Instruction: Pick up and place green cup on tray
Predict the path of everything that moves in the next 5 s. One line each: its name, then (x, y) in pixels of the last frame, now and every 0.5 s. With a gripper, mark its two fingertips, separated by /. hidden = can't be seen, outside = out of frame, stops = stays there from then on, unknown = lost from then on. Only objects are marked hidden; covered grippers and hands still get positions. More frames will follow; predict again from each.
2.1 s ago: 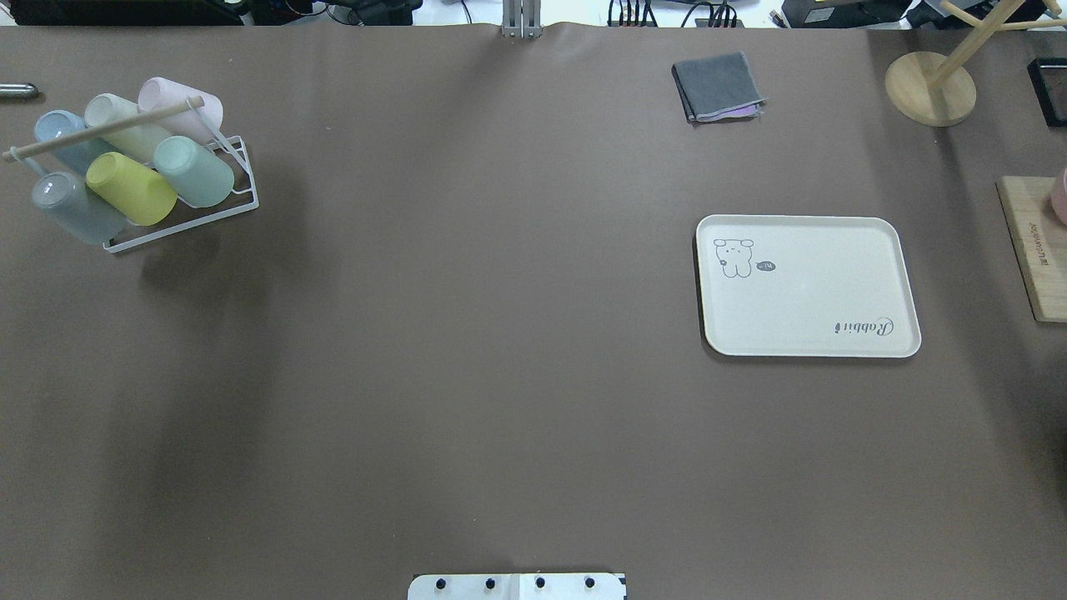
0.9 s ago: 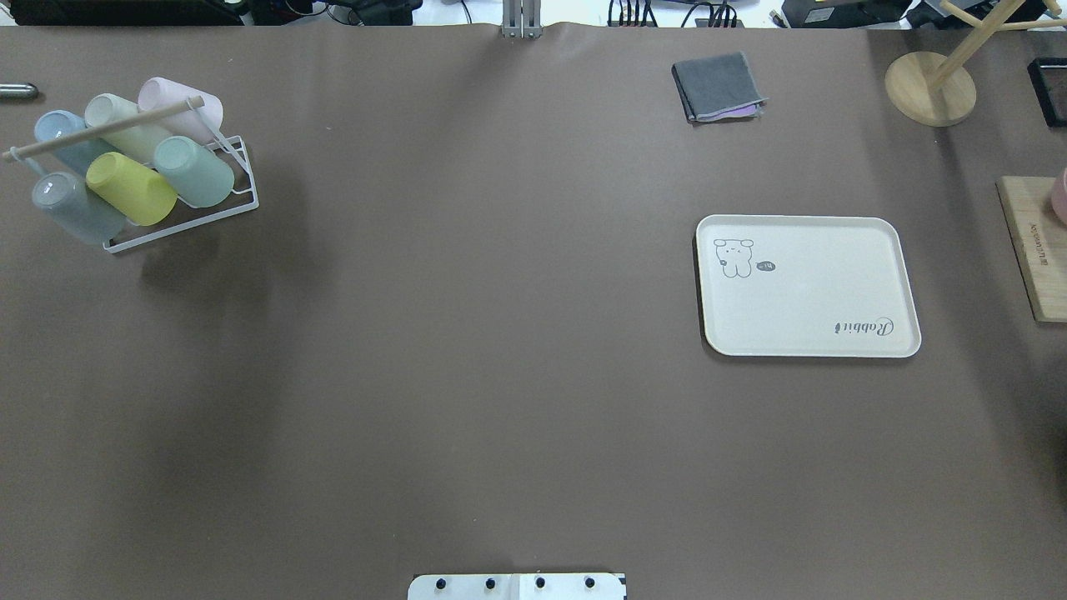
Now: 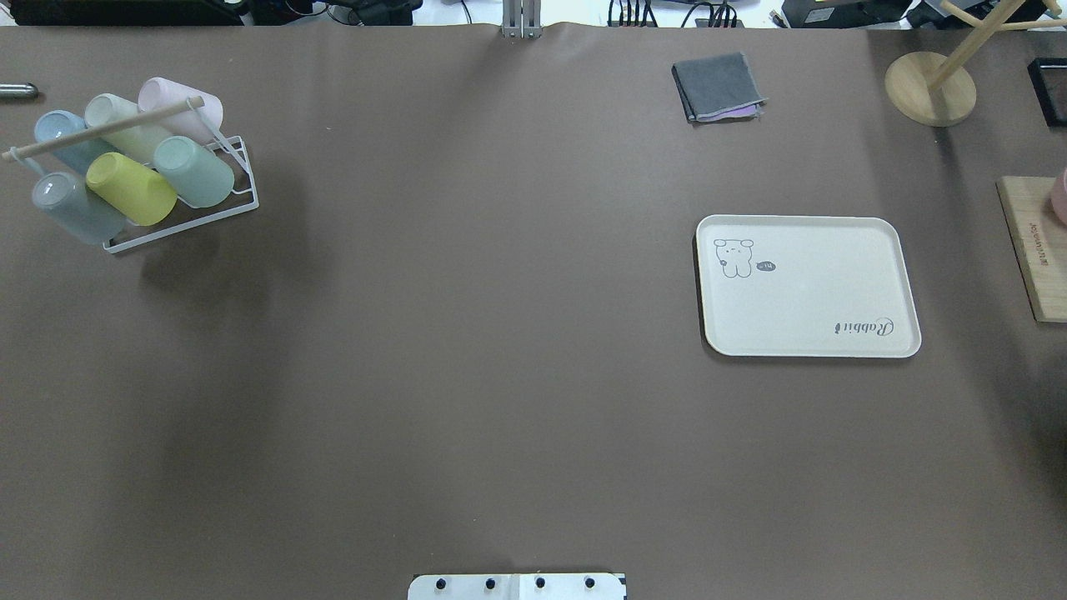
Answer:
white rectangular tray: (809, 285) (809, 285) (809, 285) (809, 285) (809, 285) (809, 285) (809, 285) (809, 283) (789, 275) (719, 258) (648, 253)
robot's left gripper: outside outside outside (3, 84)/(51, 160) (55, 98)/(82, 178) (117, 92)/(104, 166) (180, 124)/(132, 178) (205, 133)/(147, 176) (216, 138)/(157, 175) stops
robot's right gripper: outside (1042, 235)/outside (983, 229)/(1054, 234) (927, 247)/(993, 254) (905, 263)/(968, 270) (894, 271)/(953, 277) (886, 279)/(941, 285) (893, 286)/(919, 289) (901, 290)/(905, 290) (849, 267)/(852, 267) (726, 250)/(728, 250)

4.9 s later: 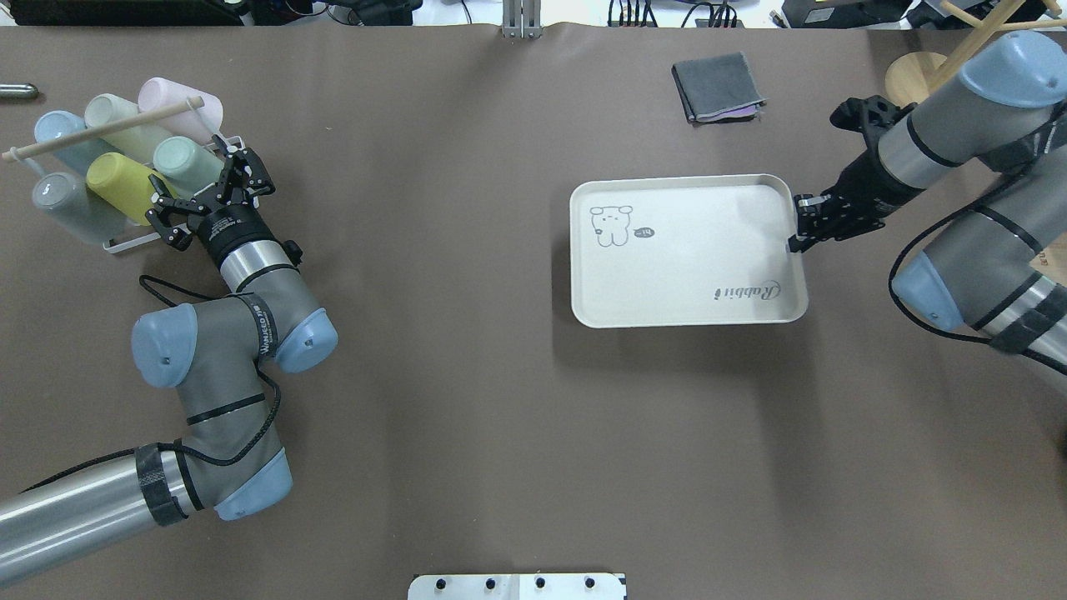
white rectangular tray: (689, 250) (571, 262) (507, 279) (495, 293) stops
mint green cup: (193, 172) (193, 172) (193, 172) (193, 172) (193, 172) (193, 172) (192, 172) (189, 167) (182, 154) (177, 149) (154, 126)
robot's left gripper: (214, 142)/(156, 176) (211, 148)/(154, 181) (211, 150)/(154, 183) (214, 149)/(157, 182) (215, 150)/(159, 182) (216, 151)/(160, 182) (212, 150)/(163, 178) (208, 147)/(165, 171) (202, 136)/(159, 160) (194, 126)/(149, 150) (177, 109)/(129, 134)
robot's right gripper: (757, 246)/(760, 247) (663, 264)/(666, 264) (606, 272)/(609, 272) (595, 285)/(598, 285) (610, 269)/(633, 271) (723, 216)/(780, 222) (971, 195)/(1038, 189) outside outside stops

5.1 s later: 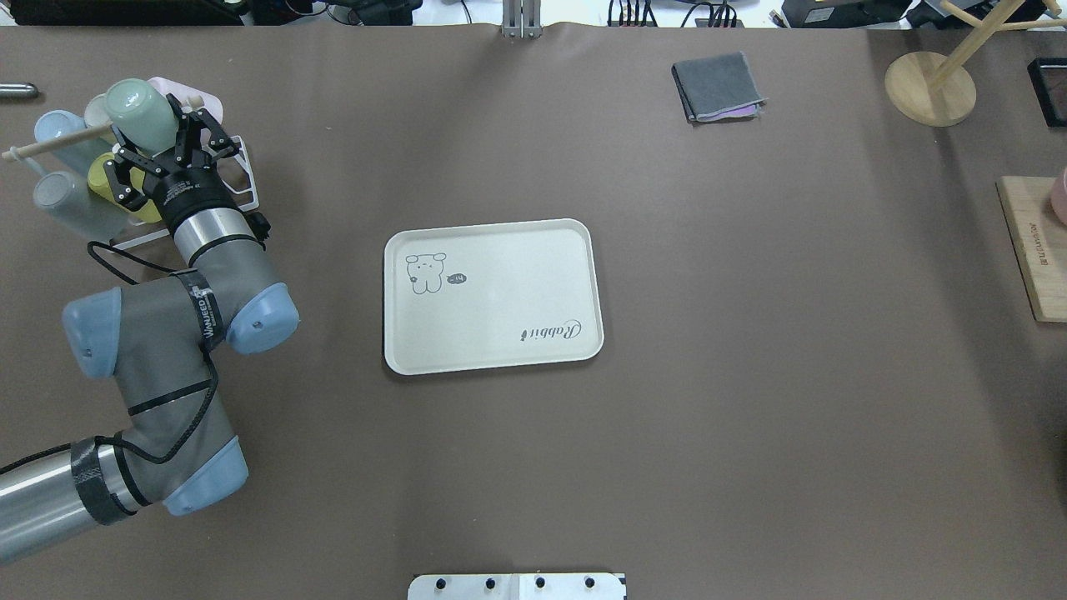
mint green cup: (147, 118) (161, 114) (188, 103) (253, 99) (330, 138) (387, 179) (436, 211) (463, 234) (466, 245) (478, 254) (501, 269)
robot's left gripper: (172, 101)/(123, 126) (188, 93)/(138, 114) (232, 86)/(187, 108) (281, 80)/(246, 108) (347, 111)/(331, 152) (392, 148)/(398, 199) (431, 200)/(452, 247) (468, 217)/(490, 259) (465, 230)/(485, 269) (479, 241)/(499, 278) (508, 262)/(526, 299)

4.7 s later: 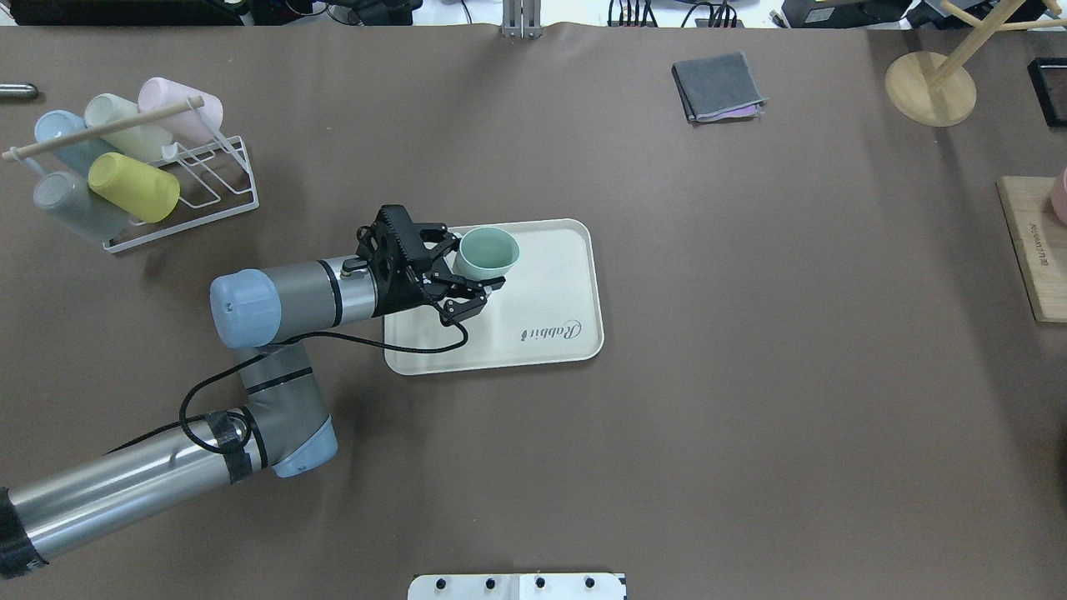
mint green cup: (485, 258) (513, 277) (517, 277) (509, 278) (504, 285) (503, 289) (502, 290) (490, 291) (478, 292) (469, 294) (470, 298)
robot's left gripper: (491, 251)/(511, 288) (513, 267)/(529, 305) (514, 263)/(530, 302) (509, 264)/(524, 303) (505, 271)/(520, 310) (505, 276)/(520, 315) (503, 277)/(519, 314) (500, 277)/(516, 314) (485, 272)/(504, 319) (463, 268)/(483, 320) (466, 264)/(487, 319)

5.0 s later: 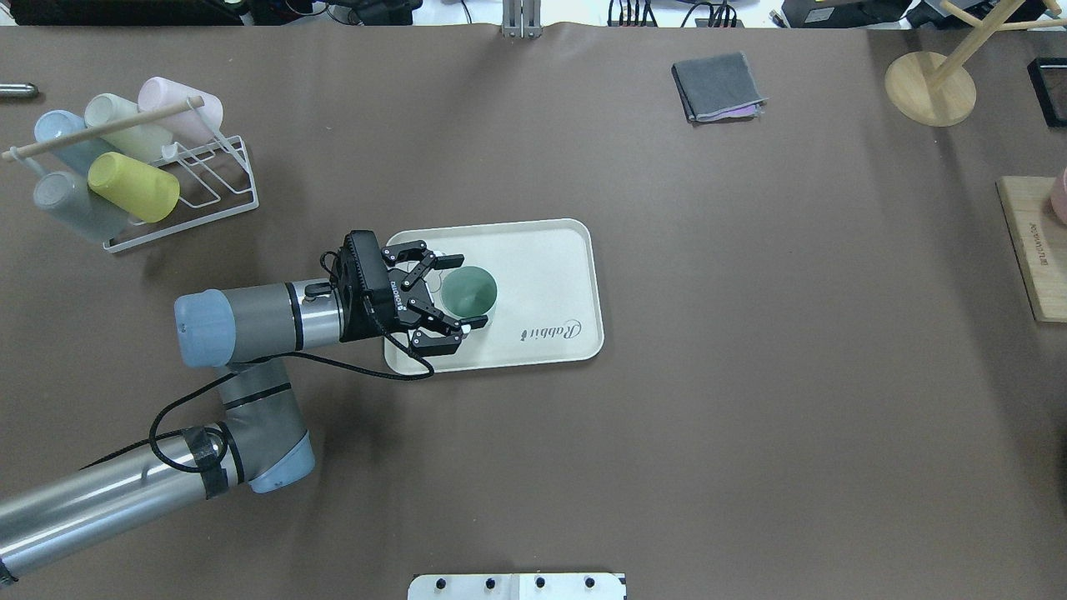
robot's left gripper: (466, 264)/(487, 319) (461, 221)/(488, 275) (400, 159)/(439, 206) (291, 96)/(343, 138) (107, 21)/(182, 59) outside/(31, 93) outside outside outside outside outside

